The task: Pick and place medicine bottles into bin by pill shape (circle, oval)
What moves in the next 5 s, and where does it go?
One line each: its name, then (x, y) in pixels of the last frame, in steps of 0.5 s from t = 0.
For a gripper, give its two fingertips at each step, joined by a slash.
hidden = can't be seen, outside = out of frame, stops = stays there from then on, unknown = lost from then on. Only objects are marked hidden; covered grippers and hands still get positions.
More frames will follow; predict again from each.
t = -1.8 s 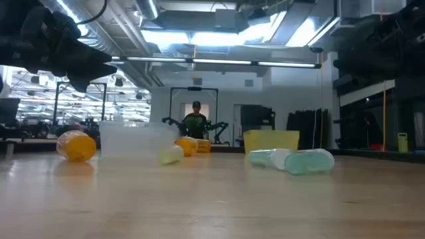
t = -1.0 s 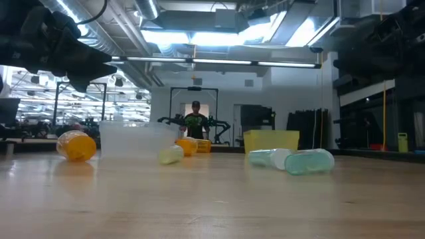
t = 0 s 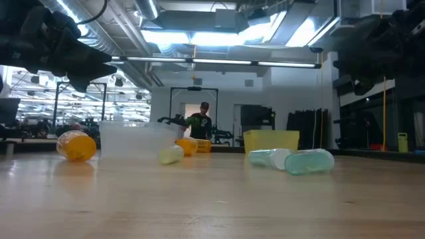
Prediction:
small pink pill bottle: hidden hidden hidden hidden hidden hidden (315, 157) (270, 122) (267, 115) hidden hidden
robot's right gripper: (343, 53)/(334, 65) (323, 34)/(320, 43) (302, 48)/(305, 58) (307, 85)/(312, 92) (304, 125)/(317, 130) (295, 165)/(311, 168) (302, 167)/(312, 169) (253, 125)/(258, 126) (258, 114)/(264, 114) (259, 118)/(271, 120) (236, 105)/(250, 113)

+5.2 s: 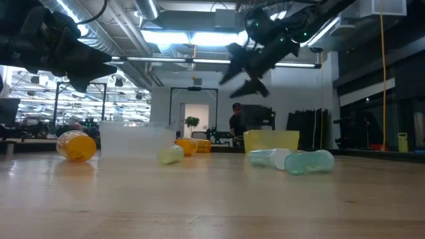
robot's left gripper: (116, 70)/(111, 60) (116, 69)/(111, 60) (120, 45)/(122, 35) (129, 51)/(136, 47) (123, 85)/(132, 83) (111, 122)/(121, 123) (117, 107)/(124, 109) (114, 120)/(119, 123) (116, 123)/(122, 126) stops
robot's right gripper: (217, 84)/(227, 97) (198, 64)/(207, 79) (224, 44)/(234, 57) (234, 59)/(245, 70) (243, 72)/(254, 81) (243, 62)/(253, 75) (242, 58)/(251, 70) (244, 60)/(253, 71) (244, 57)/(253, 68) stops

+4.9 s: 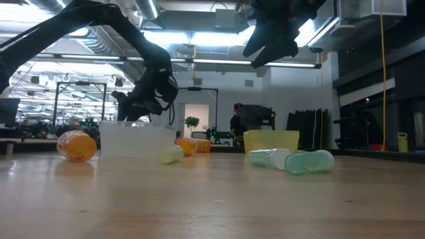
robot's left gripper: (118, 124)/(124, 127) (124, 126)/(128, 127) (154, 135)/(156, 135) (130, 117)/(132, 119) (136, 123)/(138, 124) (124, 120)/(125, 123) (124, 127)/(125, 129) (124, 130)/(127, 133) (128, 134)/(129, 137) (136, 137)/(136, 138) (160, 138)/(159, 141)

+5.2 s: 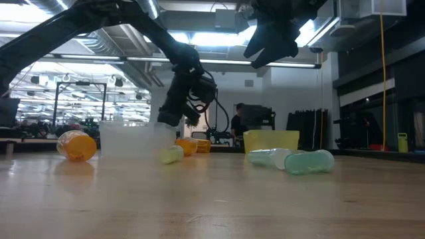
large orange pill bottle: (76, 146) (76, 146) (76, 146) (76, 146) (76, 146) (76, 146) (76, 146) (76, 146) (76, 146) (118, 148) (146, 150)
orange pill bottle with white cap: hidden (195, 146) (202, 146) (205, 146) (205, 143) (207, 138) (212, 142) stops
orange pill bottle with white cap: (200, 146) (203, 146) (210, 146) (221, 146) stops
robot's left gripper: (162, 139)/(161, 141) (175, 142)/(175, 145) (187, 142)/(187, 146) (197, 141)/(197, 144) (208, 140)/(207, 141) (202, 94)/(201, 93) (157, 76)/(156, 72) (103, 73)/(100, 66) (62, 124)/(64, 125) (105, 146)/(110, 143) (155, 90)/(156, 81)
robot's right gripper: (245, 57)/(254, 68) (245, 56)/(254, 68) (245, 56)/(254, 68) (246, 56)/(253, 68) (246, 56)/(254, 68) (255, 51)/(260, 67) (258, 46)/(262, 63) (258, 47)/(262, 63) (256, 45)/(260, 62) (256, 45)/(260, 61) (254, 52)/(257, 68)

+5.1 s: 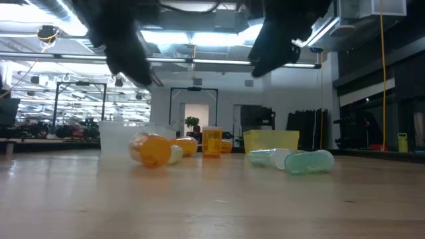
large orange pill bottle: (150, 150) (151, 150) (151, 150) (151, 150) (160, 150) (176, 151) (184, 151) (183, 130) (171, 100) (153, 103) (158, 140)
pale yellow pill bottle: (171, 155) (171, 155) (171, 155) (171, 155) hidden hidden hidden hidden (184, 155) stops
robot's left gripper: (148, 81)/(146, 71) (95, 83)/(86, 78) (110, 73)/(99, 65) (122, 38)/(111, 31) (124, 45)/(115, 39) (125, 49)/(116, 44) (126, 55)/(118, 51) (126, 55)/(118, 50) (125, 50)/(118, 44) stops
robot's right gripper: (251, 64)/(254, 79) (215, 100)/(227, 111) (191, 106)/(206, 118) (173, 89)/(189, 105) (147, 118)/(171, 125) (141, 155)/(168, 156) (158, 169)/(177, 163) (163, 164)/(176, 161) (151, 97)/(163, 98) (136, 94)/(149, 101) (160, 84)/(174, 89)

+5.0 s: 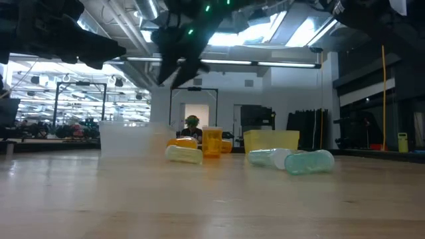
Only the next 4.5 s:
orange pill bottle with white cap: (212, 142) (212, 142) (212, 142) (212, 142) (212, 142) (212, 142) (212, 142) (212, 142) (212, 140) (180, 95)
robot's left gripper: (125, 50)/(118, 44) (122, 63)/(113, 59) (111, 55)/(101, 49) (105, 40)/(92, 32) (105, 46)/(92, 38) (105, 48)/(92, 41) (108, 51)/(97, 44) (107, 56)/(96, 50) stops
robot's right gripper: (160, 84)/(174, 89) (251, 63)/(260, 63) (293, 73)/(303, 76) (241, 75)/(251, 84) (225, 122)/(237, 123) (223, 122)/(237, 124) (215, 139)/(231, 140) (203, 142)/(218, 143) (205, 141)/(214, 142) (173, 93)/(182, 97)

